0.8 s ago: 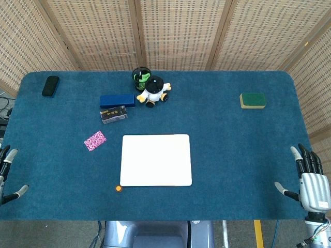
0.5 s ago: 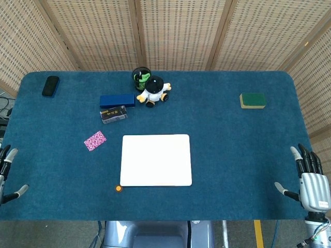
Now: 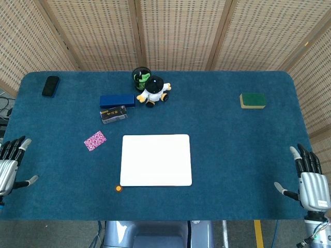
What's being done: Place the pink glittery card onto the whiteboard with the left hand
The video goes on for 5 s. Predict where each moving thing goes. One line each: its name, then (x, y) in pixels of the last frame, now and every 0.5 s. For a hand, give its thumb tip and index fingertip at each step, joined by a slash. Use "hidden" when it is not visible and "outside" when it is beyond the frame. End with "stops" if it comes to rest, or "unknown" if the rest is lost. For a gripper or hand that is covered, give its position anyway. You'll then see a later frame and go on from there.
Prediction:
pink glittery card: (95, 141) (95, 141) (95, 141) (95, 141) (95, 141) (94, 142) (94, 140) (101, 138) (123, 147) (140, 156) (144, 158)
left robot hand: (37, 176)/(31, 139) (54, 158)/(64, 126) (73, 150)/(92, 123) (84, 149)/(100, 126) (91, 147)/(104, 130) (92, 146)/(102, 133) (92, 144)/(102, 131) (98, 142)/(108, 129) (120, 151)/(130, 137) (138, 160)/(149, 147) (132, 168)/(146, 155)

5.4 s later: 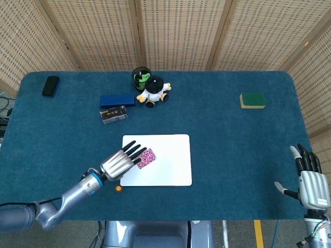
round orange magnet: (118, 189) (118, 189) (118, 189) (118, 189) (118, 189) (118, 189) (117, 189) (121, 181) (132, 166) (143, 159) (146, 157)
left robot hand: (123, 174)/(141, 160) (106, 192)/(123, 176) (106, 195)/(121, 180) (110, 193)/(124, 180) (113, 192)/(126, 180) (114, 192)/(126, 181) (114, 192)/(126, 181) (118, 184)/(129, 173) (129, 169)/(139, 156) (140, 163)/(149, 149) (143, 161)/(154, 145)

